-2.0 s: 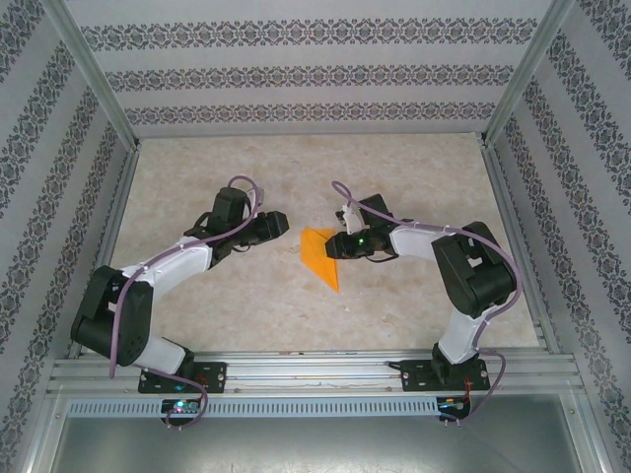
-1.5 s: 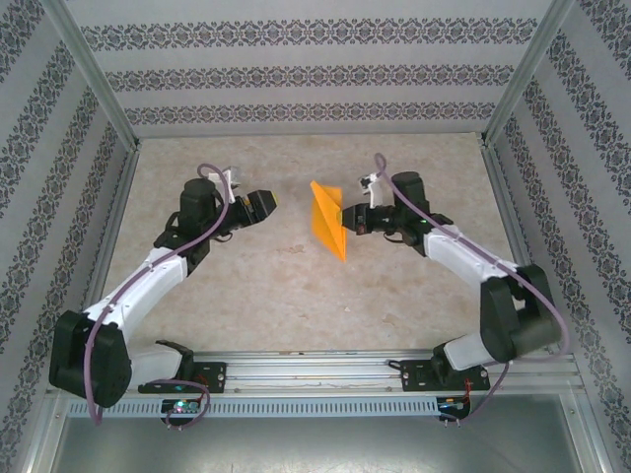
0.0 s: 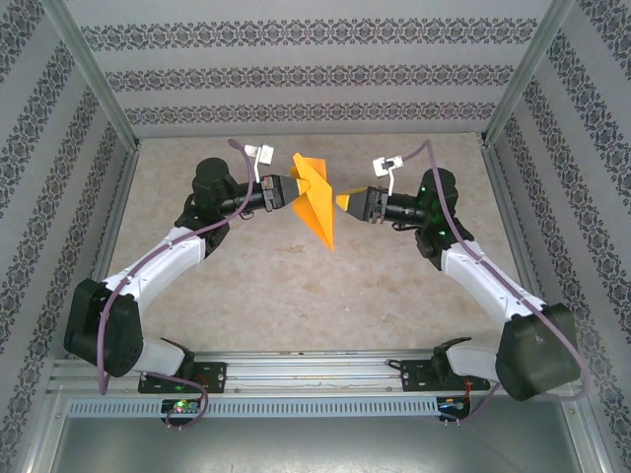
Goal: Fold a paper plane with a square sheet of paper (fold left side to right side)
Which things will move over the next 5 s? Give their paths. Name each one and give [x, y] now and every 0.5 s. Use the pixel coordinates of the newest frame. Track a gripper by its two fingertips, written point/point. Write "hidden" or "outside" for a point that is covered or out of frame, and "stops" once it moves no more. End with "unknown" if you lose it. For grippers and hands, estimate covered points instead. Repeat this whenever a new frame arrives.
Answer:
orange folded paper: [314, 196] [316, 197] [319, 198] [328, 198] [341, 203] [365, 226] [360, 237] stops
robot's left gripper: [309, 185]/[309, 185] [311, 184]/[311, 184] [313, 185]/[313, 185] [297, 182]/[306, 184] [231, 180]/[261, 185] [201, 187]/[237, 188] [202, 187]/[238, 189] [208, 189]/[244, 191] [259, 212]/[281, 211] [318, 233]/[333, 229] [338, 230]/[348, 225]
robot's right gripper: [337, 200]/[339, 198] [328, 224]/[336, 222] [327, 208]/[330, 207] [338, 203]/[338, 202] [350, 212]/[350, 212] [364, 227]/[365, 227] [355, 245]/[355, 245] [339, 252]/[359, 244] [344, 233]/[378, 232] [379, 235]/[406, 249] [385, 233]/[409, 248]

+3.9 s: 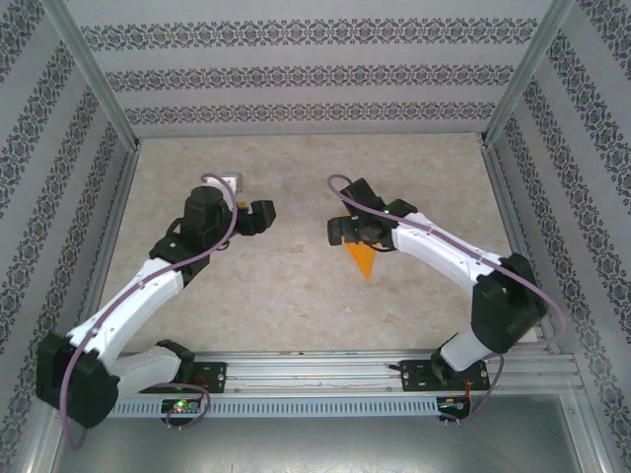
orange folded paper: [361, 240] [361, 240] [361, 240] [357, 242] [338, 248] [324, 254] [324, 256] [323, 260] [323, 262] [327, 263] [330, 265]
robot's left gripper: [246, 205]/[272, 205] [308, 232]/[325, 228] [334, 231]/[347, 226] [346, 225]/[346, 225] [311, 225]/[312, 225] [312, 237]/[312, 237] [311, 239]/[311, 239] [310, 242]/[310, 242] [304, 246]/[310, 244] [302, 240]/[314, 247] [332, 280]/[345, 293]
robot's right gripper: [338, 233]/[373, 230] [373, 234]/[402, 245] [385, 233]/[409, 249] [384, 233]/[406, 246] [363, 236]/[379, 248] [338, 241]/[350, 249] [331, 242]/[337, 247] [333, 233]/[338, 237] [337, 236]/[337, 236] [343, 237]/[343, 237] [346, 239]/[347, 239]

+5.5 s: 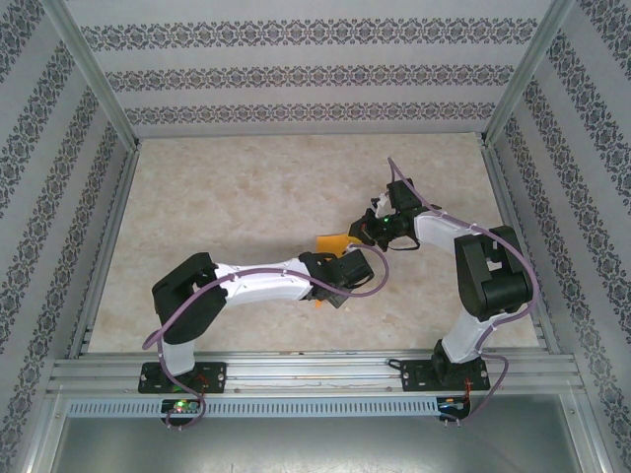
orange folded paper: [330, 265] [331, 266] [332, 267] [333, 267] [334, 263] [335, 259] [335, 255] stops
robot's left gripper: [330, 278]/[341, 289] [324, 278]/[333, 287] [327, 281]/[330, 284] [330, 286]/[330, 286] [334, 279]/[335, 279] [335, 277]/[335, 276] [333, 270]/[334, 270] stops
robot's right gripper: [347, 237]/[347, 238] [347, 237]/[347, 238] [348, 237]/[348, 237] [376, 227]/[380, 232] [390, 234]/[399, 243] [367, 241]/[376, 248] [345, 243]/[353, 248] [338, 246]/[346, 252] [337, 248]/[345, 254] stops

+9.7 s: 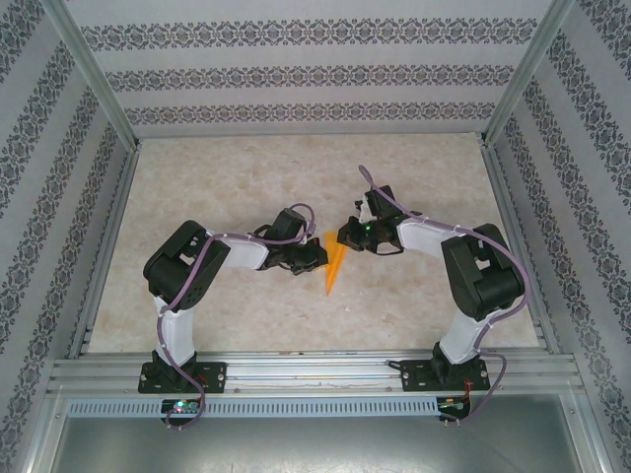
robot's left gripper: [327, 263]/[327, 263] [327, 263]/[327, 263] [327, 263]/[327, 263] [327, 263]/[328, 263] [327, 263]/[328, 263] [310, 254]/[315, 252] [337, 257]/[337, 257] [339, 267]/[339, 267] [335, 274]/[335, 273] stops
robot's right gripper: [338, 241]/[339, 242] [338, 248]/[338, 248] [340, 250]/[341, 250] [341, 251]/[342, 252] [343, 254]/[343, 254] [343, 254]/[343, 254] [343, 254]/[343, 254] [343, 254]/[343, 254] [343, 254]/[343, 254] [343, 254]/[343, 254] [343, 245]/[343, 246]

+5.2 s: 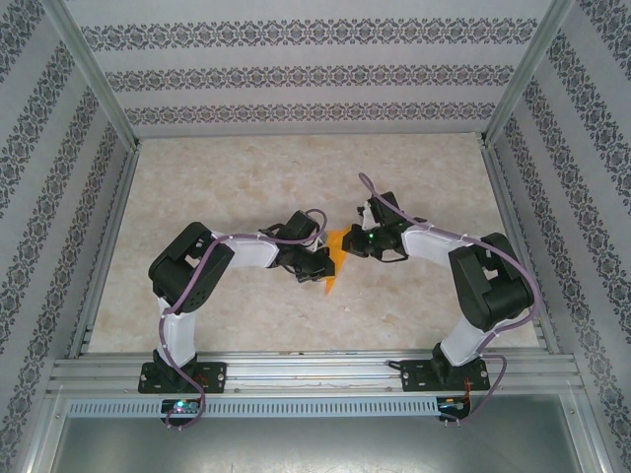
robot's right gripper: [343, 248]/[343, 248] [335, 258]/[335, 258] [337, 260]/[337, 260] [338, 259]/[338, 259] [341, 254]/[342, 254] [348, 246]/[349, 246] [354, 238]/[354, 238] [367, 224]/[367, 224] [357, 224]/[358, 224] [349, 236]/[349, 236] [354, 230]/[354, 231]

